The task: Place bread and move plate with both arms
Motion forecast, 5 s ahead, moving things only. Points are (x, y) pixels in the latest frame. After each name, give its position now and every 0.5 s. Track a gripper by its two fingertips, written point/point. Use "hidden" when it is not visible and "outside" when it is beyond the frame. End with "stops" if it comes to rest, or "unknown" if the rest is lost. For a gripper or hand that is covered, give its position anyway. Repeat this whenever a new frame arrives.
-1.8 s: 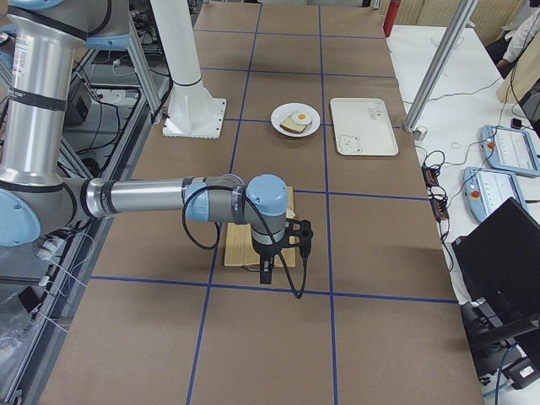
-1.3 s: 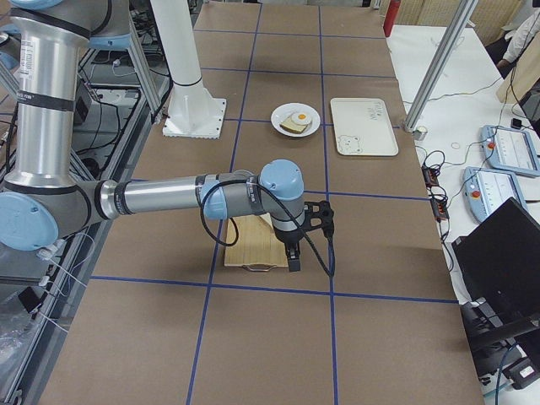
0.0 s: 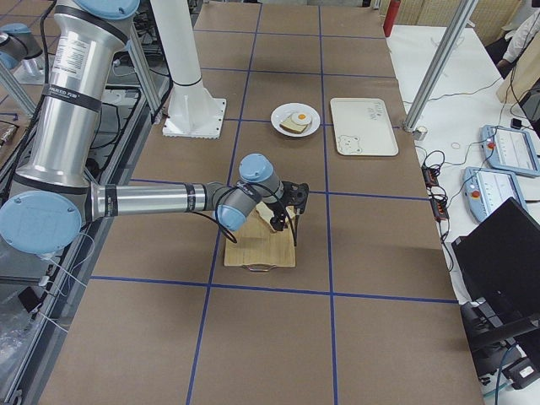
robot's right gripper: (292, 204)/(287, 227) (283, 212)/(276, 230) (277, 219)/(273, 231) (276, 220)/(272, 230) (274, 222)/(272, 228) (272, 226)/(272, 227) (271, 222)/(271, 222) (277, 210)/(277, 211) (288, 188)/(288, 188) (310, 153)/(310, 154) (316, 128)/(316, 129)

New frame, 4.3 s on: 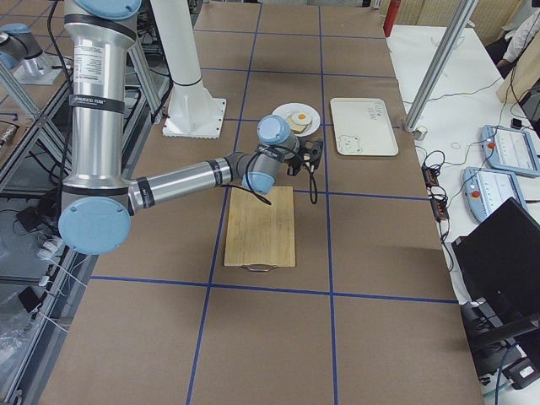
plain bread slice: hidden hidden (317, 122) (312, 119) (305, 117) (298, 116) stops
robot's left gripper: outside outside outside outside outside outside outside (322, 1)/(316, 5) (308, 39)/(307, 39) (291, 68)/(293, 66) (281, 89)/(284, 86)
robot's right gripper: (303, 164)/(303, 165) (317, 135)/(316, 135) (310, 121)/(310, 121) (303, 114)/(303, 114) (298, 116)/(297, 116) (293, 117)/(289, 120) (316, 110)/(302, 121) (343, 131)/(335, 146) (346, 178)/(349, 198) (316, 229)/(322, 256) (295, 252)/(300, 281)

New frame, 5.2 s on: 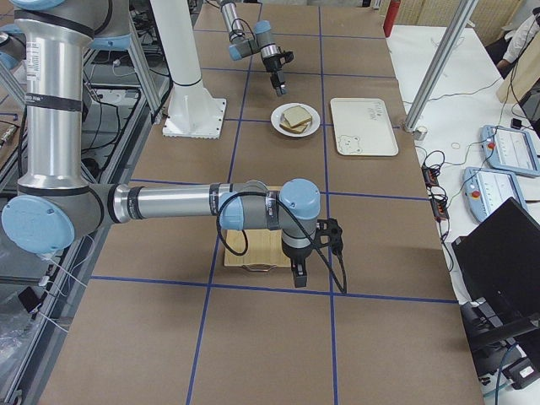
plain bread slice: (296, 116) (296, 116) (296, 116) (297, 116) (298, 114) (300, 113) (323, 105) (344, 103) (355, 109) (365, 114) (367, 117)
white plate with toast and egg: (295, 120) (295, 120) (295, 120) (296, 120) (297, 119) (299, 117) (323, 109) (343, 107) (354, 113) (365, 119) (367, 121)
robot's left gripper: (281, 97)/(285, 94) (281, 106)/(284, 104) (279, 111)/(281, 111) (279, 114)/(280, 114) (280, 114)/(281, 114) (281, 110)/(281, 109) (301, 100)/(302, 100) (335, 102)/(335, 102) (349, 112)/(350, 112) (345, 115)/(348, 114) (323, 100)/(332, 97)

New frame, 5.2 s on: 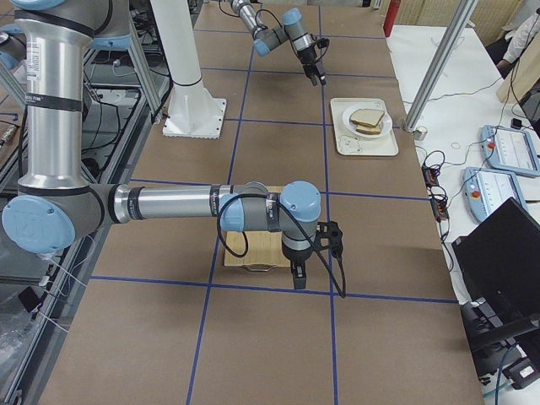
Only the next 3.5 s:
robot's left gripper: (318, 88)/(326, 87) (312, 48)/(312, 56) (318, 11)/(313, 21) outside/(308, 1) outside outside stops
robot's right gripper: (294, 255)/(298, 284) (293, 256)/(296, 285) (290, 257)/(293, 287) (287, 260)/(289, 290) stops

